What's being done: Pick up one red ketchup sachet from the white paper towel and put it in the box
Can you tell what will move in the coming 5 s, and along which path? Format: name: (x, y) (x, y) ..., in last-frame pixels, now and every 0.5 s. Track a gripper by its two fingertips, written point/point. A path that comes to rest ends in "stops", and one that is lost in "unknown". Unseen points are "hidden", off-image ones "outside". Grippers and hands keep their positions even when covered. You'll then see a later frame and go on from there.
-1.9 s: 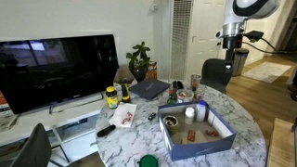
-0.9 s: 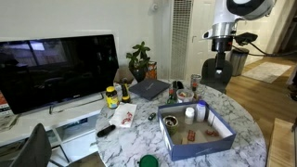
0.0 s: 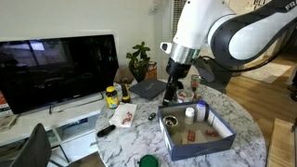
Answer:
gripper: (168, 91)/(165, 104) (168, 87)/(160, 95) (152, 88)/(142, 93) (146, 90)/(136, 96) (146, 102)/(134, 107) (136, 108)/(122, 113) (135, 106)/(122, 110) (142, 106)/(131, 109) (135, 114)/(126, 117) (134, 112)/(123, 115) (138, 114)/(127, 117)

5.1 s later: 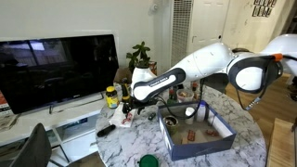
red ketchup sachet: (129, 116) (130, 116) (130, 116) (130, 117) (129, 114) (125, 100) (127, 83) (131, 74) (141, 67) (155, 69) (168, 72)
gripper: (138, 114)/(127, 117) (134, 116)/(127, 118) (133, 114)/(127, 115) (133, 116)/(128, 117) (130, 114)/(130, 114) (128, 100)/(127, 100) (131, 83)/(131, 83) (133, 74)/(133, 74) (144, 68)/(144, 68) (150, 65)/(150, 65) (158, 71)/(158, 71)

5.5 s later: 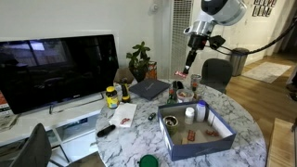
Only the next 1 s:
red ketchup sachet: (181, 74) (186, 94) (190, 115)
gripper: (185, 74)/(185, 74) (190, 97)/(190, 97) (194, 114)/(194, 114)

